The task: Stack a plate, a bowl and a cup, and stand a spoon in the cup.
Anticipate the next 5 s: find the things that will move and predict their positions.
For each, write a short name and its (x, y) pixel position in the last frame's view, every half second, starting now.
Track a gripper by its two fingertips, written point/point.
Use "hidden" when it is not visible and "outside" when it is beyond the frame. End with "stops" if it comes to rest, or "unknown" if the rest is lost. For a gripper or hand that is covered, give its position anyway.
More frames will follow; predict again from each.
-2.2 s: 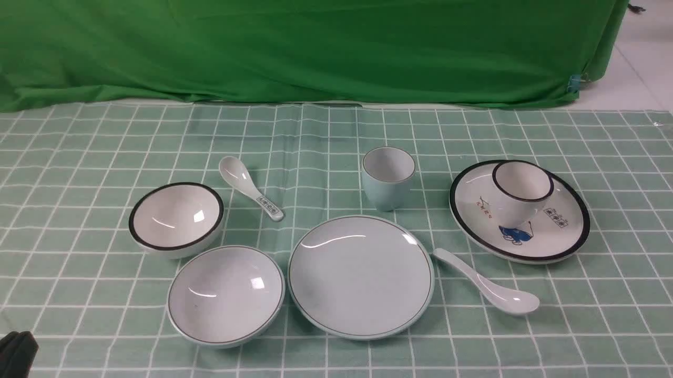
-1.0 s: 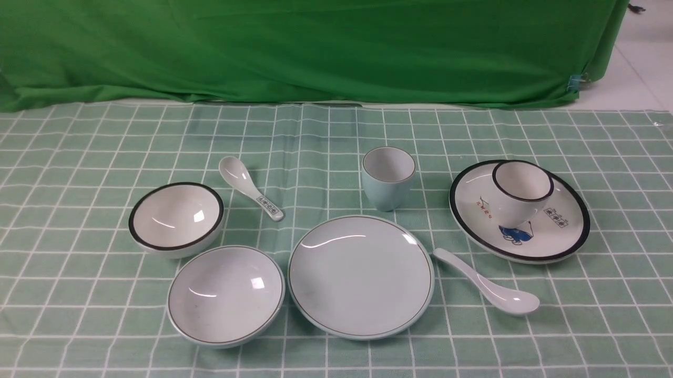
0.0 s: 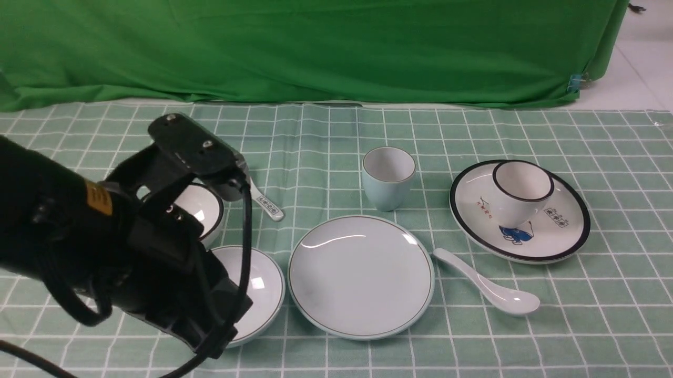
pale blue bowl: (226, 296) (226, 296) (226, 296) (228, 293) (291, 259) (342, 247) (359, 262) (366, 269) stops
robot's left gripper: (236, 302)/(237, 303) (245, 314)/(245, 315) (235, 312)/(249, 338) (254, 324)/(257, 330) (316, 266)/(317, 268) (378, 279)/(379, 281) (380, 302)/(381, 305) (379, 288)/(392, 320) (390, 190)/(392, 196) (397, 144)/(396, 181) (392, 163)/(389, 197)

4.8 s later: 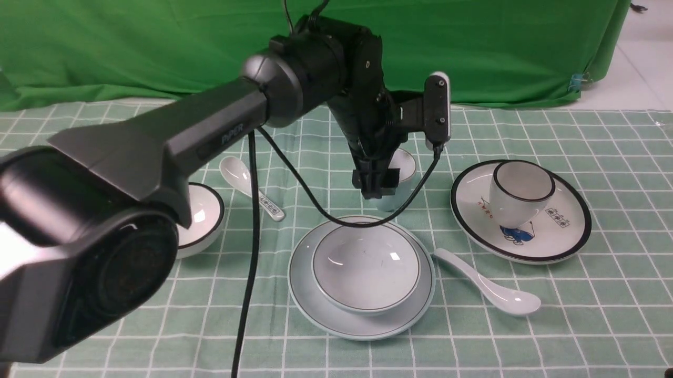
pale blue cup: (388, 178) (384, 177) hidden hidden (354, 239) (359, 246) stops
robot's left gripper: (393, 153)/(390, 191) (388, 182)/(386, 199) (381, 168)/(381, 170) (360, 277)/(360, 279) (362, 268)/(363, 270) (364, 273)/(365, 281) (363, 271)/(367, 289) (371, 215)/(383, 254) (303, 159)/(304, 160) (175, 177)/(175, 178) (179, 182)/(180, 183)
robot's right gripper: outside outside outside outside outside outside (672, 350)/outside (588, 353)/(616, 328) (480, 288)/(498, 268) (460, 284)/(476, 267) (451, 276)/(465, 261)

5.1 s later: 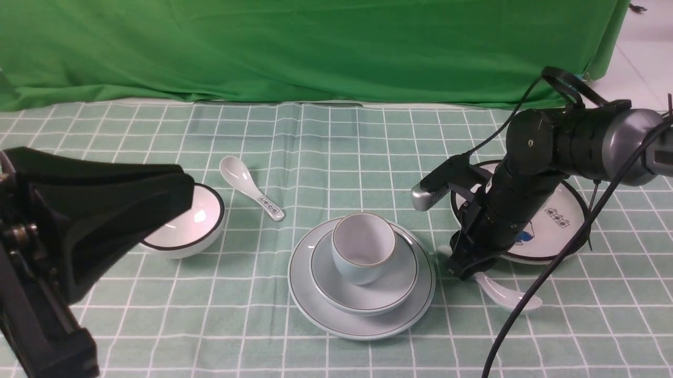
plain pale ceramic spoon: (493, 281) (494, 253) (371, 186) (364, 199) (358, 211) (352, 222) stops
robot's left gripper: (180, 185)/(181, 187) (183, 205)/(184, 207) (183, 207)/(184, 208) (184, 211)/(185, 212) (184, 213)/(185, 214) (167, 216)/(168, 217) (116, 276)/(117, 276) (155, 352)/(156, 353) outside stops
robot's right gripper: (454, 275)/(464, 263) (455, 231)/(465, 223) (360, 164)/(374, 156) (358, 166)/(370, 161) (346, 203)/(361, 196) (343, 179)/(364, 167) (532, 270)/(541, 264) (600, 305)/(610, 299) outside outside outside

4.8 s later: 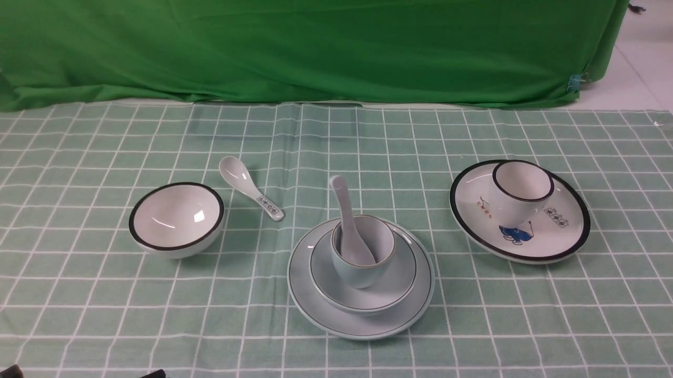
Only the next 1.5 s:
robot's left gripper: outside outside (23, 300)/(25, 300) (26, 344)/(28, 344)

